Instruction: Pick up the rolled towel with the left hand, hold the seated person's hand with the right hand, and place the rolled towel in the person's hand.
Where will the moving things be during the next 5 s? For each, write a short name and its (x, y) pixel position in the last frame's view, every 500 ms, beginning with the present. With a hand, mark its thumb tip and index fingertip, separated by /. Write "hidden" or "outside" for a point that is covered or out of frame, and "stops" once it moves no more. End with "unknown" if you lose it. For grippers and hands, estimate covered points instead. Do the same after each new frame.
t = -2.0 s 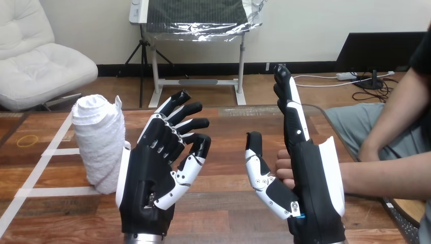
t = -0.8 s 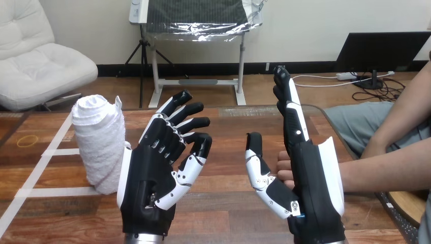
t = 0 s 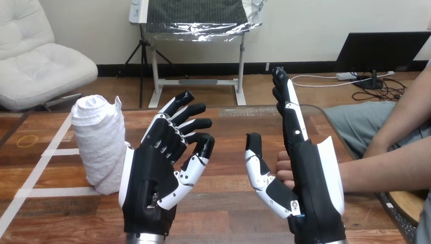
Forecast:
left robot hand: (209, 135)/(191, 94) (207, 135)/(189, 94) (209, 134)/(191, 92) (210, 134)/(192, 91) (212, 133)/(193, 89) (212, 133)/(193, 88) (212, 134)/(191, 87) (213, 135)/(191, 87) (214, 135)/(192, 87) (200, 135)/(166, 77) (178, 135)/(127, 70)
right robot hand: (253, 134)/(277, 68) (255, 131)/(281, 65) (258, 132)/(284, 66) (261, 133)/(288, 67) stops

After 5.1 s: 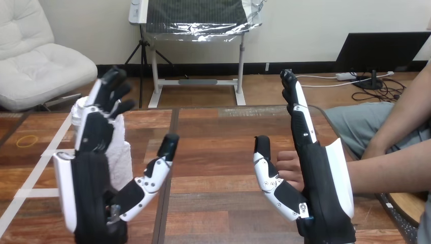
rolled white towel: (100, 144) (102, 144) (103, 143) (104, 143) (104, 143) (104, 142) (105, 140) (104, 137) (102, 134) (97, 134) (94, 136)
left robot hand: (173, 135)/(119, 69) (156, 136)/(86, 75) (139, 137)/(53, 82) (127, 138)/(30, 90) (137, 141)/(53, 100) (147, 144)/(74, 108) (150, 140)/(82, 107) (150, 134)/(83, 105) (145, 135)/(79, 110) (136, 136)/(69, 116) (130, 135)/(64, 117)

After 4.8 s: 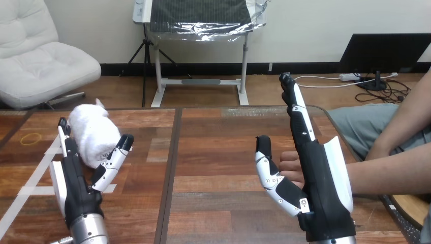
left robot hand: (129, 135)/(63, 118) (131, 135)/(65, 117) (132, 137)/(66, 118) (135, 140)/(67, 120) (142, 151)/(76, 120) (130, 177)/(95, 117) (91, 184)/(88, 117) (92, 166)/(96, 98) (92, 147)/(104, 78) (91, 139)/(111, 71) (87, 144)/(118, 84)
right robot hand: (263, 136)/(285, 73) (260, 133)/(282, 68) (260, 129)/(283, 65) (262, 128)/(285, 64) (261, 129)/(285, 64) (262, 130)/(284, 66) (261, 130)/(283, 66) (260, 131)/(283, 69) (260, 132)/(282, 71) (260, 133)/(282, 73) (259, 135)/(279, 75)

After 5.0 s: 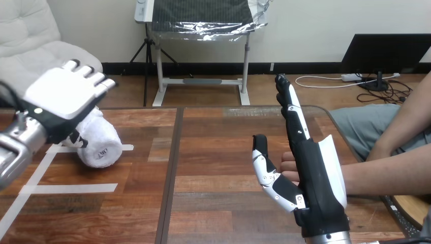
left robot hand: (87, 144)/(118, 84) (88, 144)/(118, 86) (116, 126)/(113, 63) (128, 100)/(100, 49) (131, 102)/(102, 56) (129, 117)/(109, 69) (115, 110)/(84, 78) (110, 104)/(64, 86) (121, 98)/(73, 97) (130, 93)/(80, 103) (135, 89)/(86, 101)

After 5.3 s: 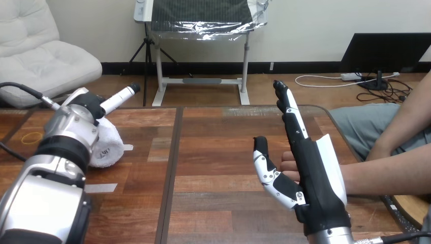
rolled white towel: (96, 137) (95, 137) (94, 138) (93, 139) (93, 140) (92, 141) (90, 144) (89, 146) stops
left robot hand: (139, 87)/(90, 100) (143, 94)/(94, 106) (145, 110)/(92, 117) (140, 122)/(85, 125) (140, 123)/(86, 127) (140, 124)/(88, 129) (160, 125)/(113, 126) (180, 125)/(138, 123) (200, 126)/(163, 120) (204, 139)/(176, 140) (203, 132)/(175, 120)
right robot hand: (259, 137)/(277, 81) (257, 139)/(275, 83) (260, 142)/(277, 86) (261, 144)/(278, 89) (260, 145)/(276, 89) (258, 146)/(274, 90) (258, 150)/(273, 95) (258, 154)/(273, 100) (258, 158)/(272, 106) stops

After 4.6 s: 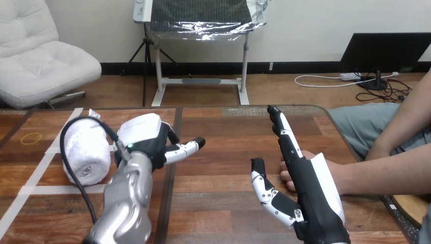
rolled white towel: (87, 149) (87, 149) (87, 149) (87, 149) (87, 149) (87, 149) (87, 149) (87, 149) (94, 149) (100, 148) (106, 148)
left robot hand: (205, 141)/(178, 142) (202, 130)/(174, 115) (164, 74)/(132, 34) (127, 54)/(75, 5) (106, 77)/(42, 35) (105, 94)/(41, 64) (109, 107)/(48, 90) (113, 120)/(54, 116) (121, 126)/(64, 125) (129, 133)/(74, 133) (134, 143)/(78, 140)

